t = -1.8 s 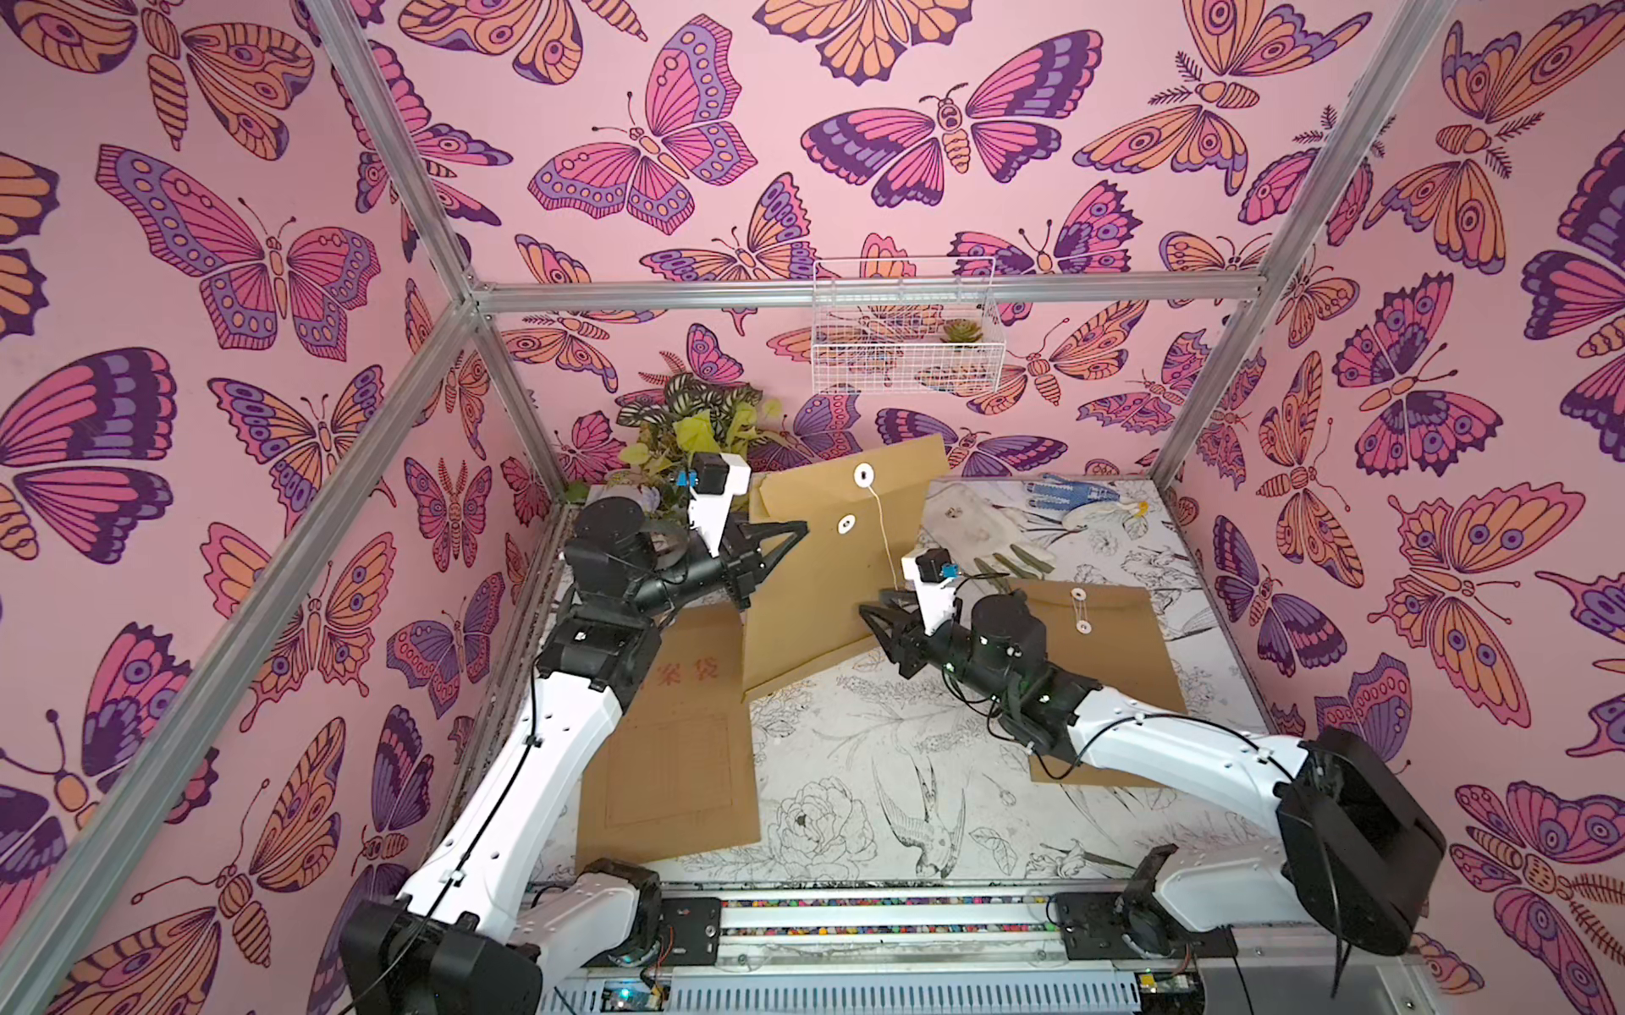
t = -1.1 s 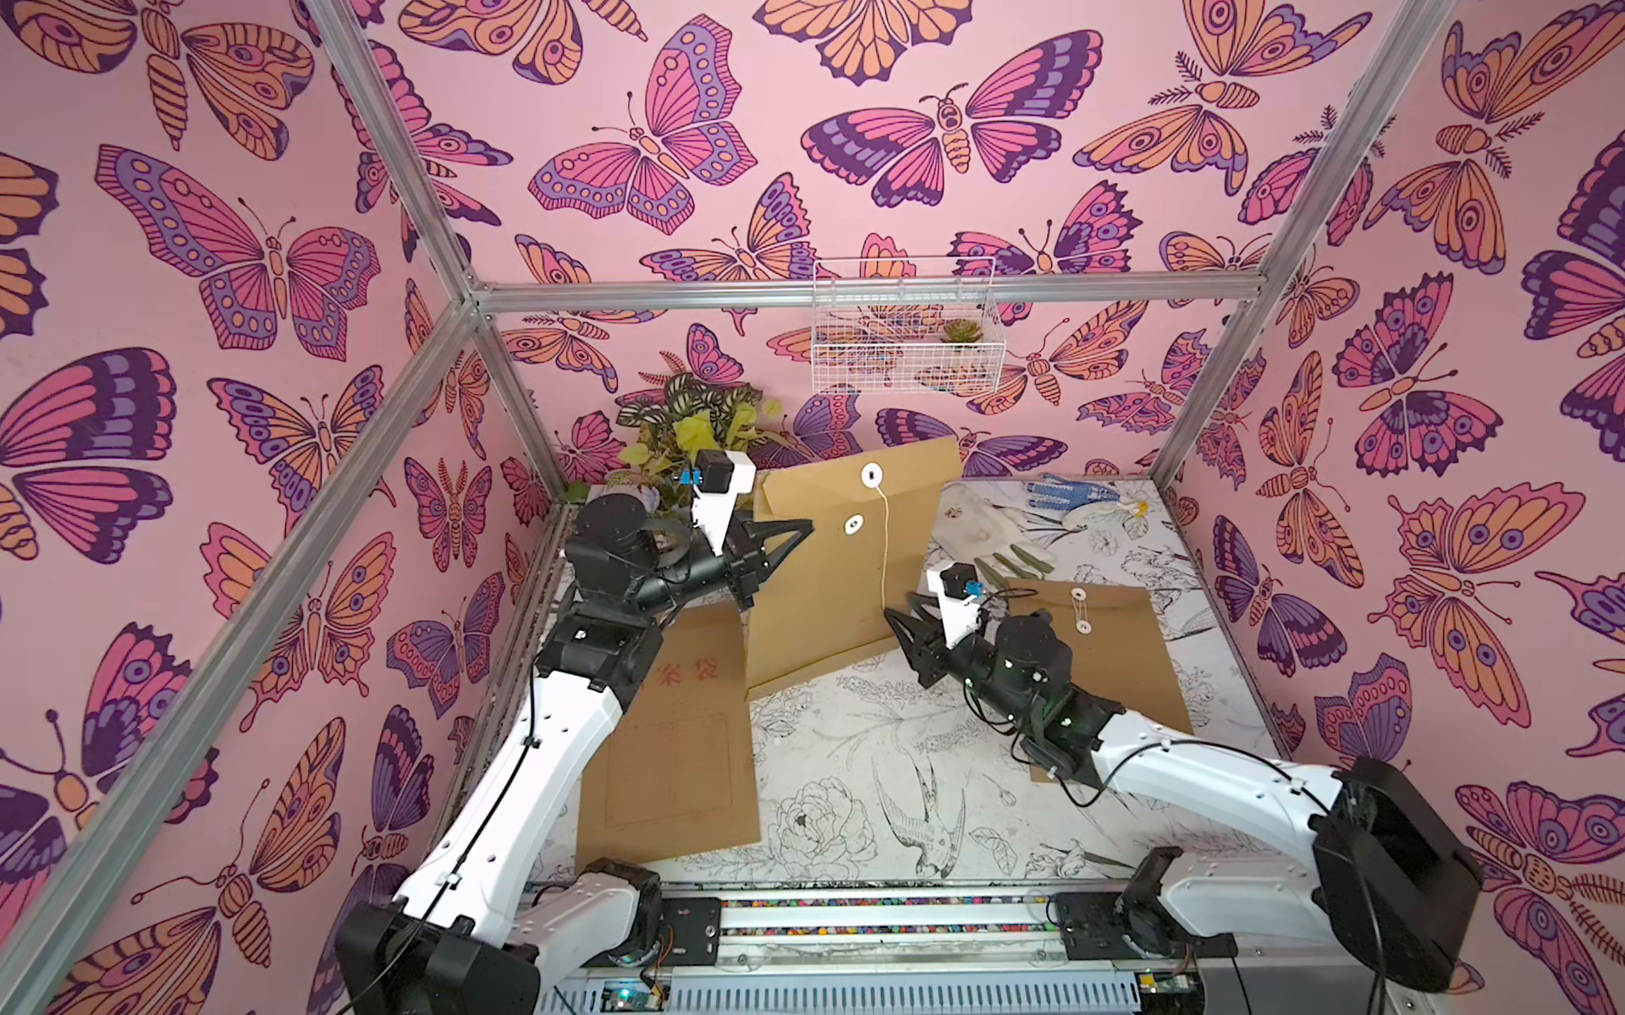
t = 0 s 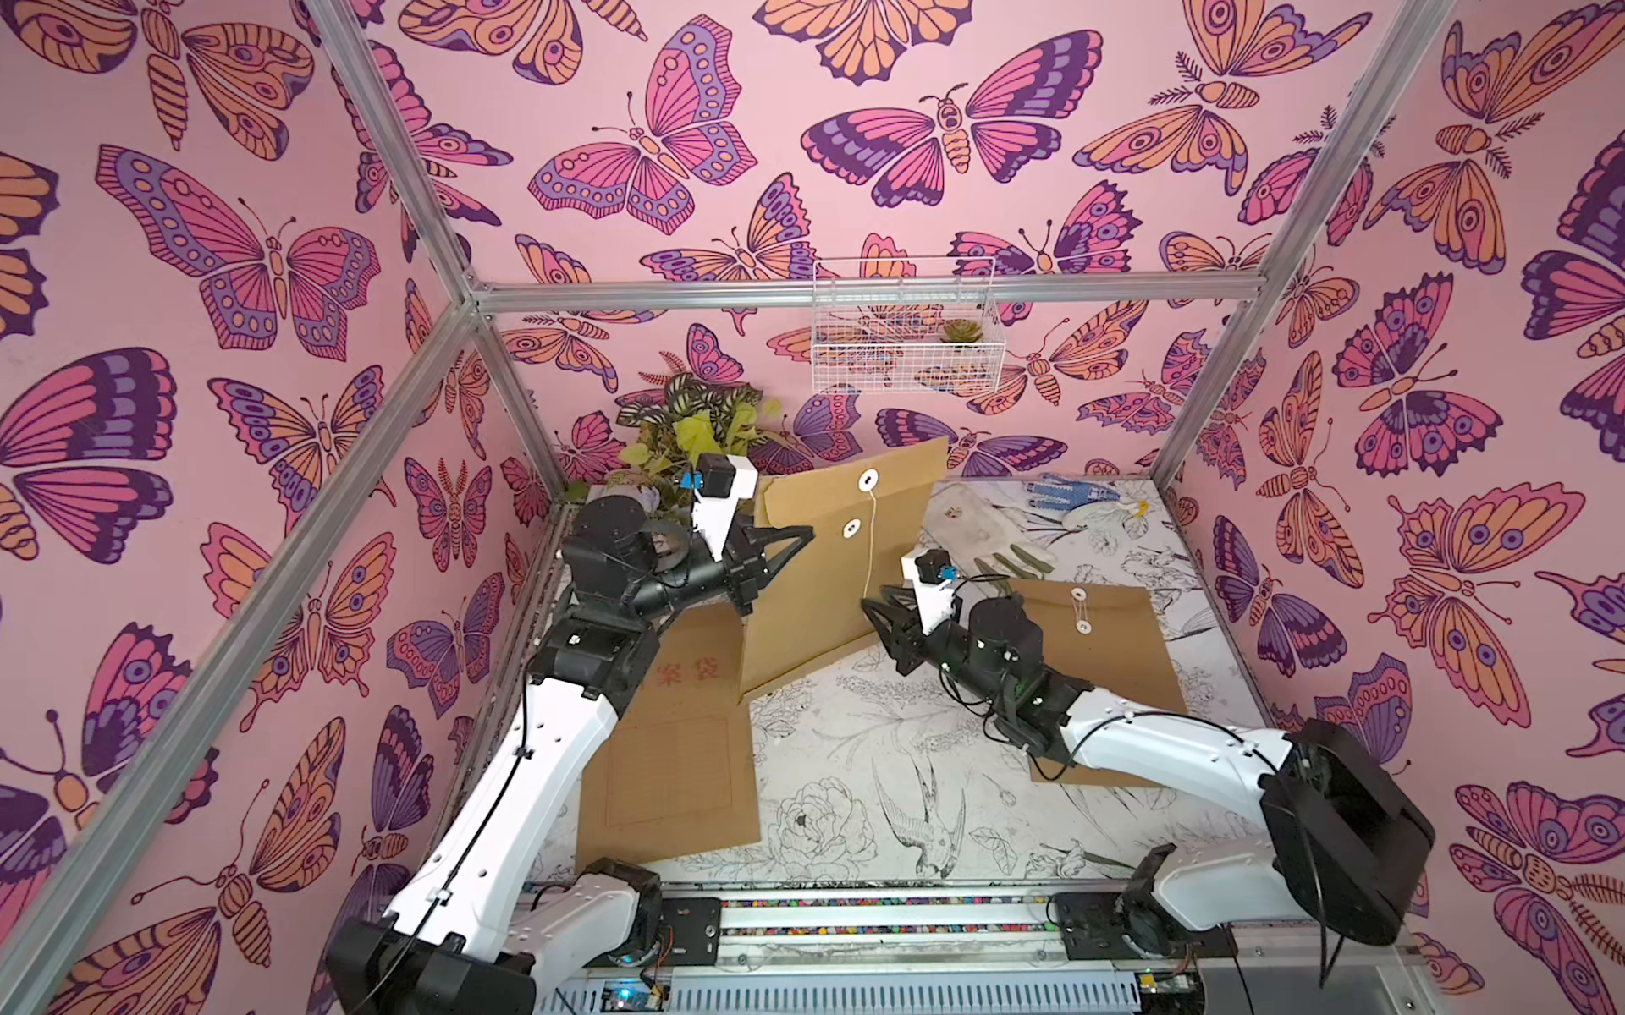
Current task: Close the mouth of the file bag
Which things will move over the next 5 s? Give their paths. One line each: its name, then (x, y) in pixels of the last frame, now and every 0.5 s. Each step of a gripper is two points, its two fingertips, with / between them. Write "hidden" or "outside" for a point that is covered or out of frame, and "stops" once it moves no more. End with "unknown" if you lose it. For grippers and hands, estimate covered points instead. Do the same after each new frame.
brown paper file bag: (830, 571) (833, 568) (831, 565) (831, 569) (835, 581) (838, 589) (840, 589) (837, 587) (828, 594) (815, 617) (818, 632)
robot's left gripper: (812, 530)/(812, 530) (815, 529)/(816, 529) (816, 527)/(816, 528) (815, 525)/(815, 526) (816, 535)/(817, 535) (821, 544)/(821, 545) (827, 556)/(827, 556) (829, 558)/(829, 558) (826, 562)/(826, 562) (808, 567)/(809, 567) (801, 571)/(801, 571)
robot's right gripper: (862, 600)/(879, 589) (860, 598)/(873, 590) (864, 590)/(864, 589) (840, 623)/(840, 623) (801, 645)/(802, 645) (768, 660)/(768, 660) (775, 654)/(775, 653) (804, 637)/(804, 637) (861, 608)/(861, 608) (899, 588)/(899, 588) (920, 583)/(921, 583)

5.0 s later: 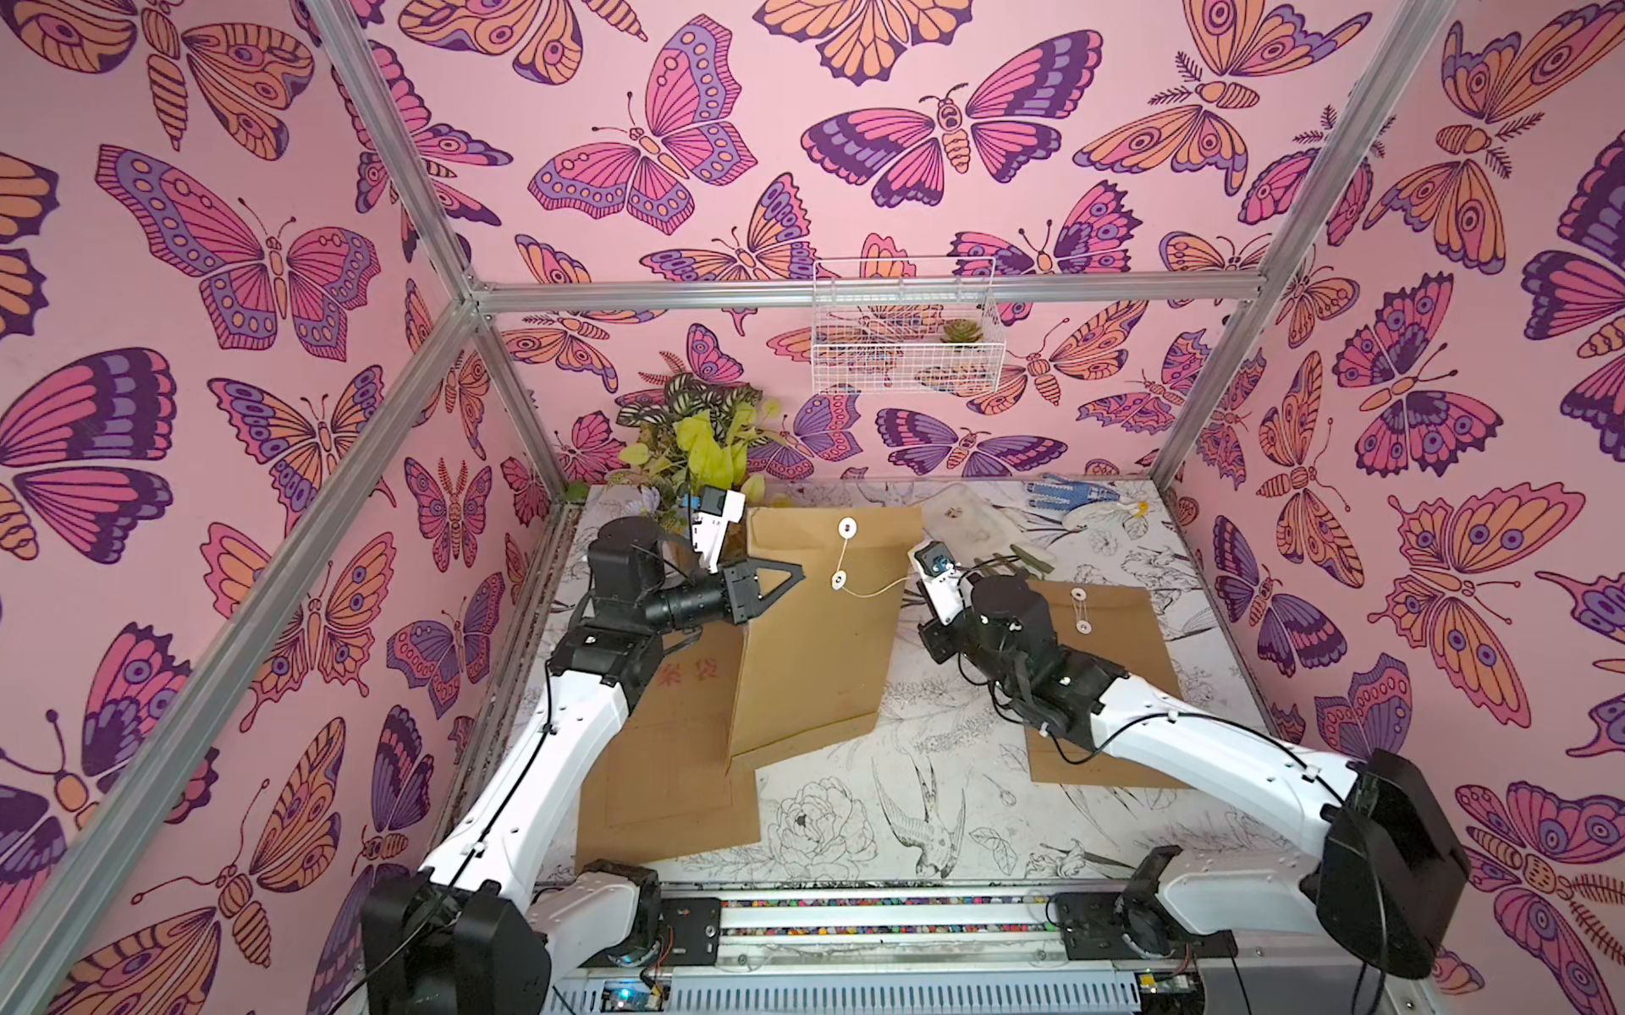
brown paper file bag: (818, 632) (825, 655) (835, 662) (845, 667) (844, 662) (843, 660) (843, 660) (841, 661) (840, 659) (838, 650) (835, 639)
robot's left gripper: (801, 571)/(801, 571) (809, 591)/(809, 591) (821, 599)/(822, 599) (831, 602)/(832, 602) (829, 598)/(830, 598) (829, 595)/(829, 596) (829, 593)/(830, 593) (820, 594)/(820, 594) (820, 591)/(820, 591) (821, 585)/(821, 585) (819, 575)/(820, 575)
robot's right gripper: (920, 583)/(921, 583) (929, 540)/(929, 540) (914, 528)/(914, 528) (900, 520)/(900, 520) (917, 520)/(917, 520) (914, 510)/(914, 510) (862, 508)/(863, 507) (875, 536)/(875, 536) (840, 560)/(840, 559) (847, 594)/(847, 594) (863, 579)/(863, 579)

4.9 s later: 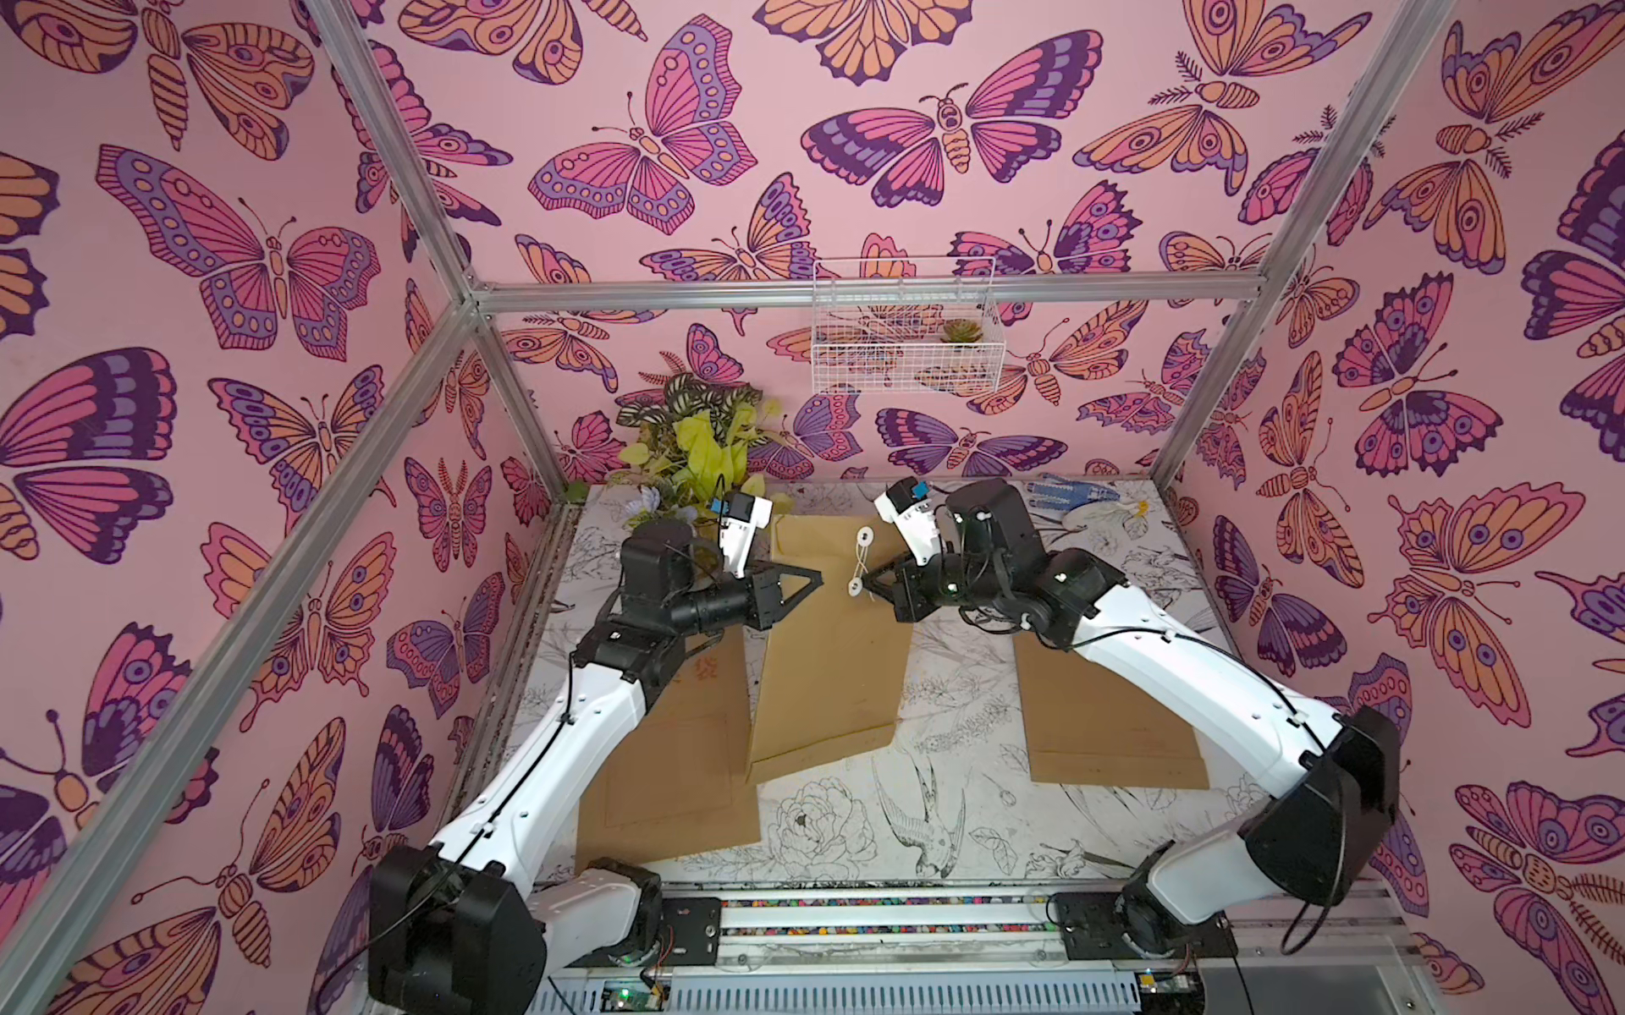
robot's right gripper: (864, 580)/(864, 580) (860, 575)/(860, 575) (849, 568)/(853, 566) (848, 575)/(853, 573) (859, 568)/(859, 568) (888, 561)/(888, 561) (898, 560)/(898, 560) (907, 529)/(907, 529) (898, 505)/(898, 505) (921, 500)/(929, 500) (907, 534)/(923, 542)

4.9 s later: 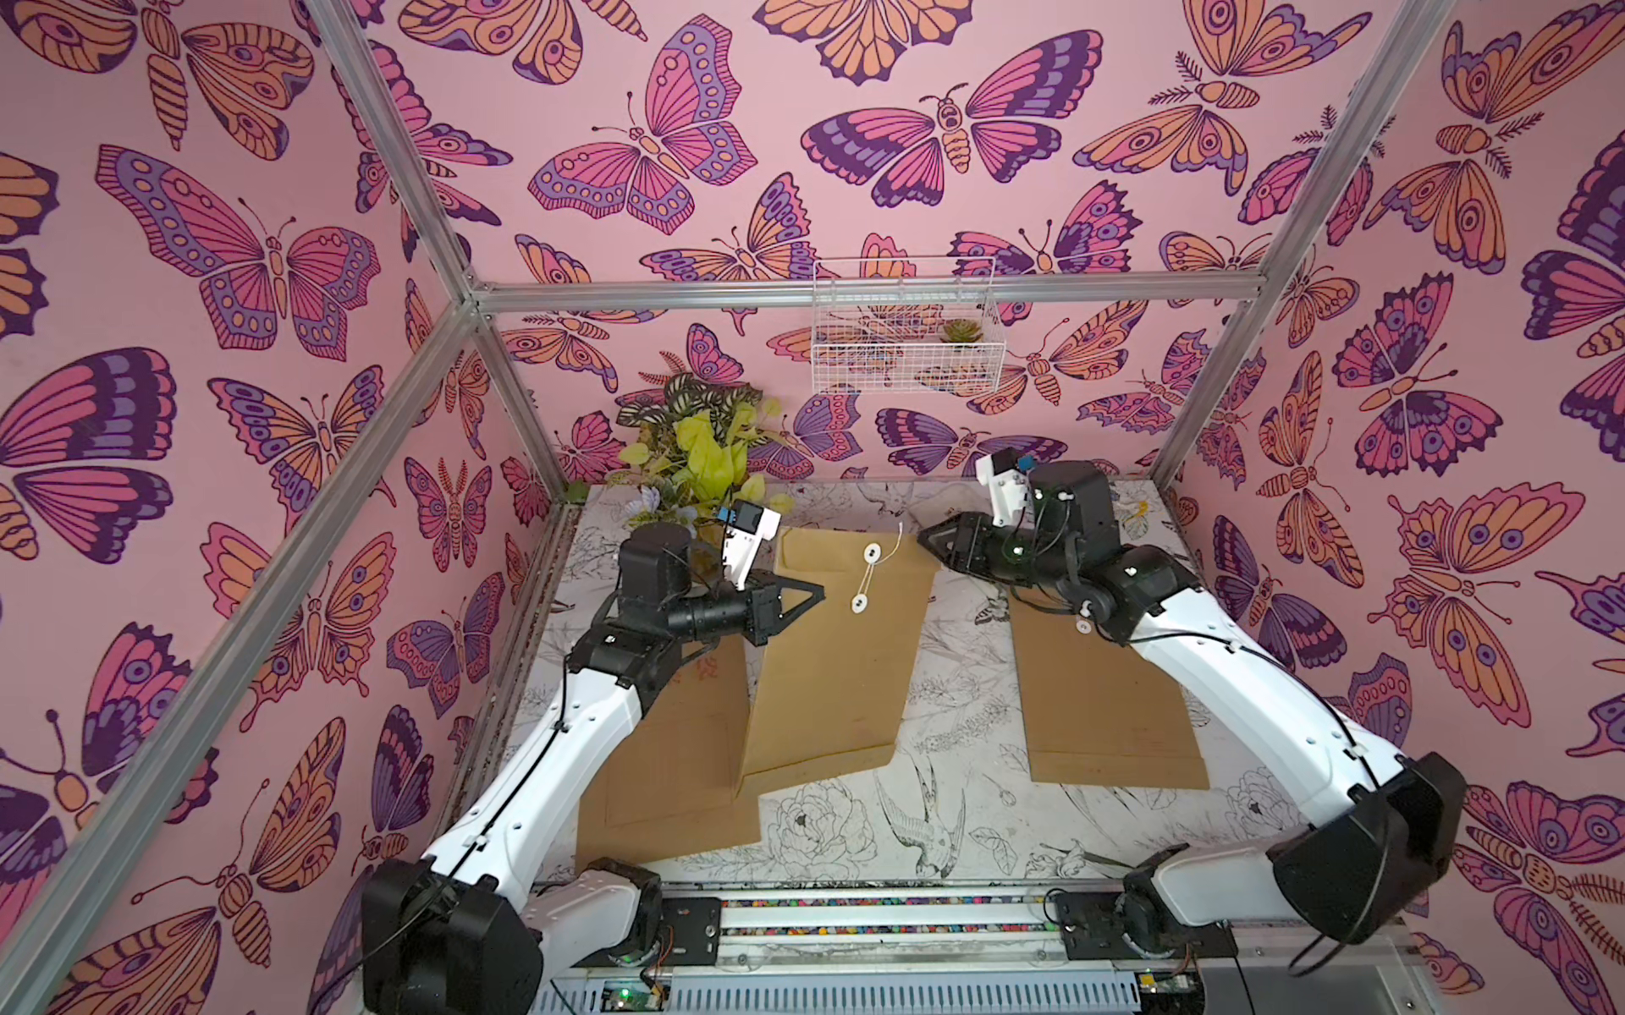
brown paper file bag: (835, 657) (835, 659) (835, 661) (835, 662) (840, 664) (834, 654) (820, 632) (811, 613) stops
robot's right gripper: (920, 535)/(935, 542) (890, 532)/(899, 539) (890, 530)/(894, 533) (888, 528)/(888, 528) (861, 518)/(861, 518) (912, 527)/(924, 529) (896, 545)/(907, 551) (912, 568)/(928, 571) (885, 576)/(906, 558) (901, 565)/(921, 548) (896, 564)/(911, 550)

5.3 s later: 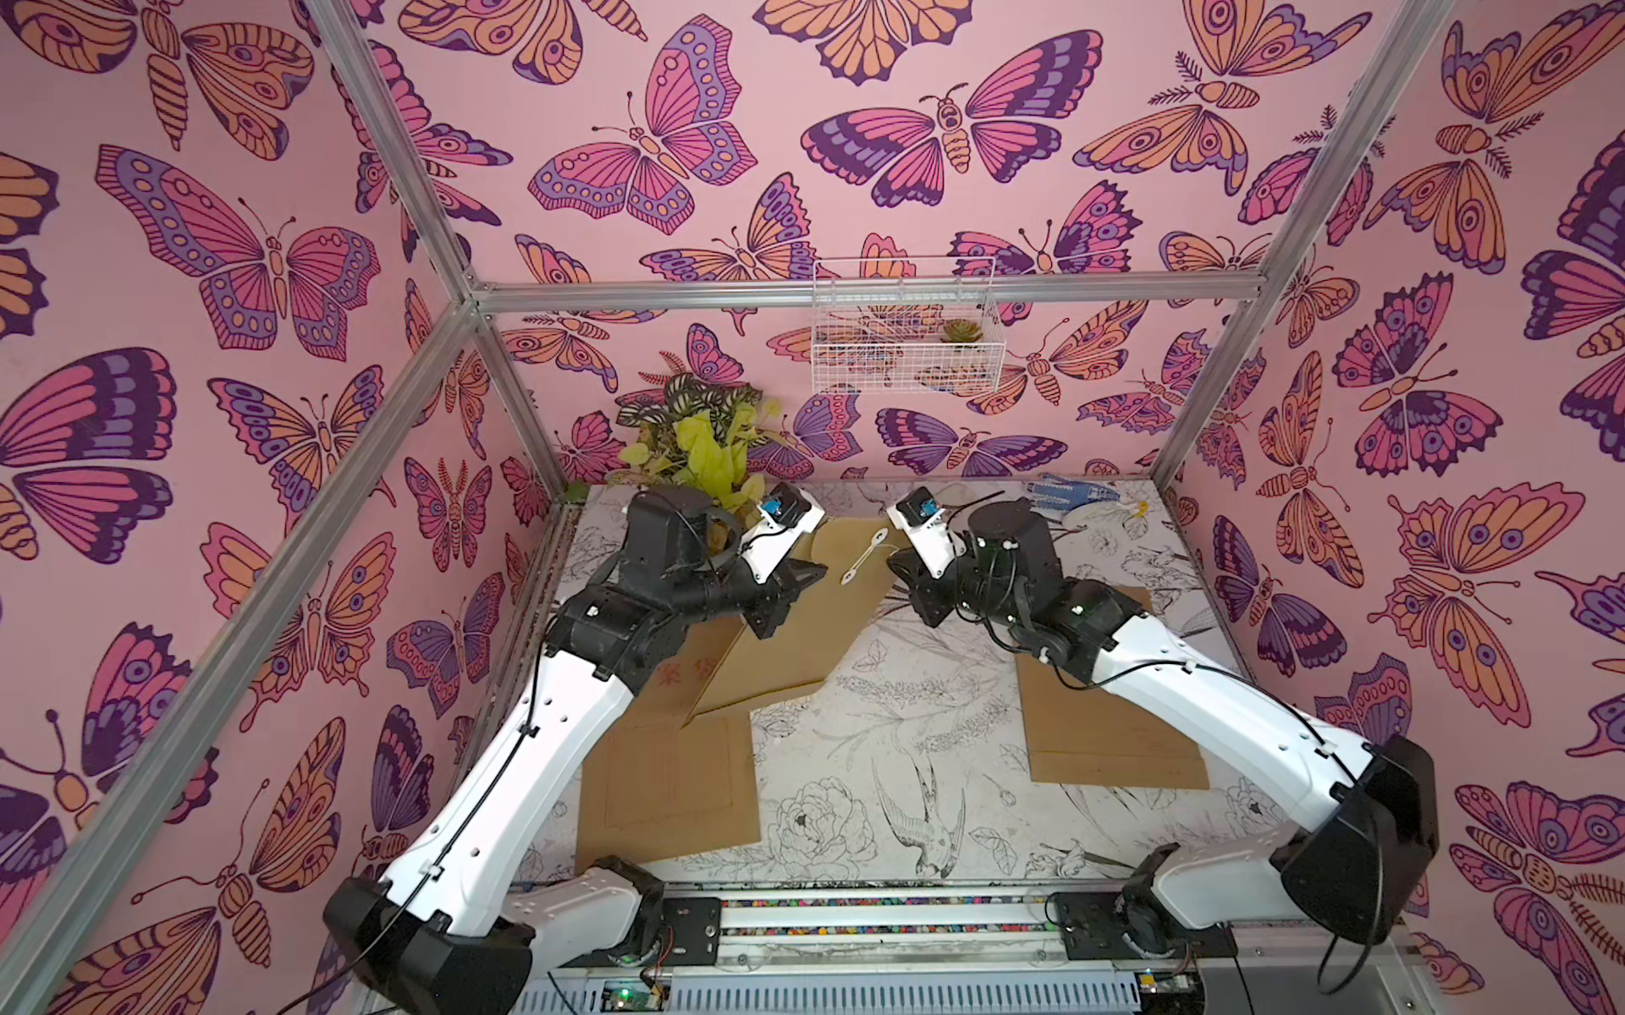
brown paper file bag: (807, 609) (805, 606) (807, 608) (807, 606) (809, 608) (814, 618) (820, 627) (821, 631) stops
robot's right gripper: (889, 561)/(894, 556) (889, 593)/(894, 589) (890, 568)/(909, 553) (883, 552)/(894, 545) (881, 537)/(887, 534) (902, 531)/(903, 531) (914, 531)/(914, 531) (898, 536)/(898, 536) (863, 556)/(863, 556) (862, 571)/(862, 571) (882, 563)/(892, 561)

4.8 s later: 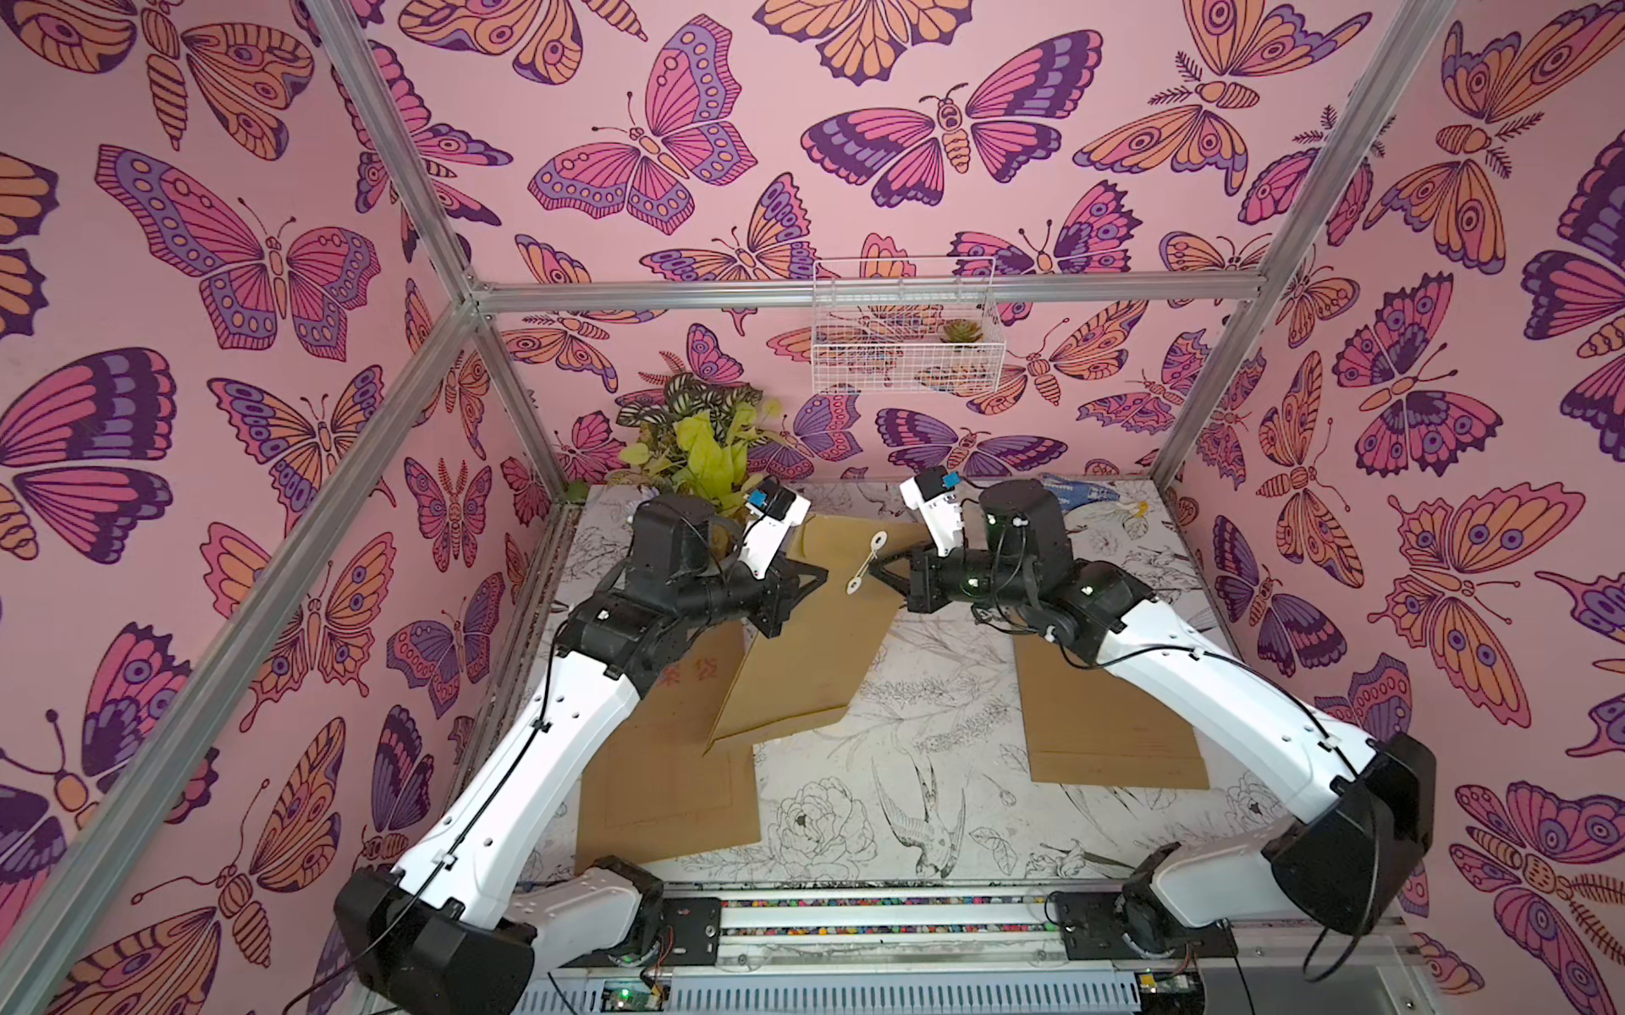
brown paper file bag: (820, 627) (845, 657) (882, 683) (924, 691) (941, 690) stops
robot's left gripper: (825, 573)/(825, 574) (824, 557)/(825, 557) (860, 620)/(860, 620) (895, 618)/(896, 618) (871, 608)/(902, 611) (757, 641)/(798, 643) (674, 704)/(712, 686) (670, 725)/(703, 702) (695, 727)/(721, 704) (711, 726)/(724, 715) (700, 688)/(722, 675)
robot's right gripper: (871, 565)/(872, 565) (951, 559)/(969, 560) (981, 590)/(1007, 596) (992, 605)/(1019, 612) (973, 626)/(1001, 634) (860, 662)/(888, 667) (757, 694)/(787, 702) (734, 692)/(761, 707) (718, 688)/(738, 701) (732, 703)/(741, 708) (743, 707)/(744, 708)

